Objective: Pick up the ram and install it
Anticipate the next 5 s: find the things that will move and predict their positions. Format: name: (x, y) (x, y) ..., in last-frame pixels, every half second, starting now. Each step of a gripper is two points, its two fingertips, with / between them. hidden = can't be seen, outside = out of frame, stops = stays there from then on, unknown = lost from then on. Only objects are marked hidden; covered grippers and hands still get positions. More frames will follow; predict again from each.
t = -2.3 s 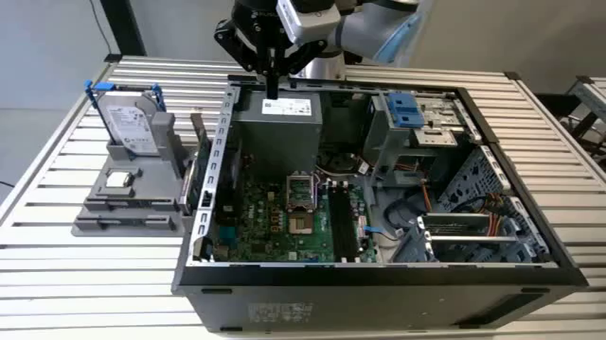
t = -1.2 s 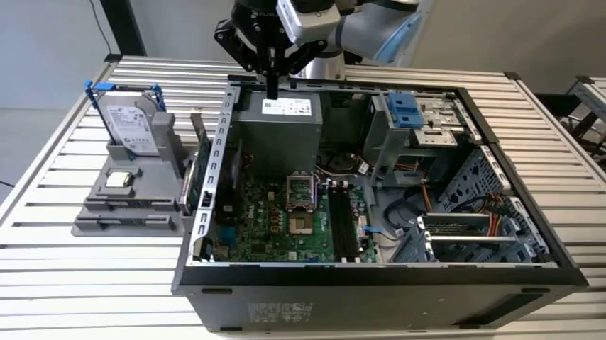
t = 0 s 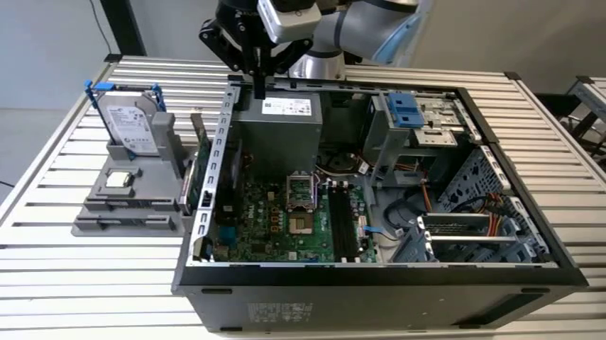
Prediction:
gripper: (262, 95)/(262, 95) (256, 95)/(256, 95) (252, 95)/(252, 95) (247, 95)/(247, 95) (241, 95)/(241, 95) (236, 95)/(236, 95) (230, 95)/(230, 95) (222, 96)/(222, 96) (212, 96)/(212, 96) (204, 97)/(204, 97) (196, 97)/(196, 97)

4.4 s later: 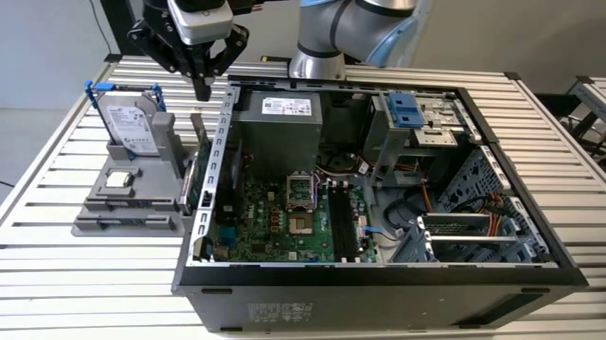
gripper: (206, 97)/(206, 97) (198, 97)/(198, 97) (191, 97)/(191, 97) (184, 97)/(184, 97) (178, 98)/(178, 98) (172, 98)/(172, 98) (166, 98)/(166, 98) (159, 98)/(159, 98) (153, 98)/(153, 98) (146, 98)/(146, 98) (138, 98)/(138, 98)

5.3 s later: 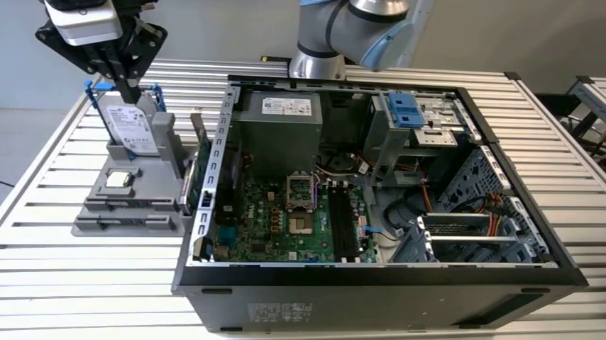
gripper: (134, 98)/(134, 98) (127, 98)/(127, 98) (120, 98)/(120, 98) (112, 98)/(112, 98) (105, 98)/(105, 98) (98, 98)/(98, 98) (93, 97)/(93, 97) (89, 97)/(89, 97) (87, 97)/(87, 97) (86, 99)/(86, 99) (82, 104)/(82, 104)

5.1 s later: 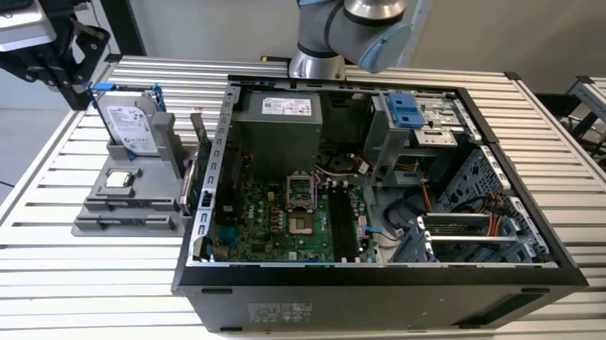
gripper: (82, 105)/(82, 105) (77, 112)/(77, 112) (70, 122)/(70, 122) (61, 125)/(61, 125) (58, 127)/(58, 127) stops

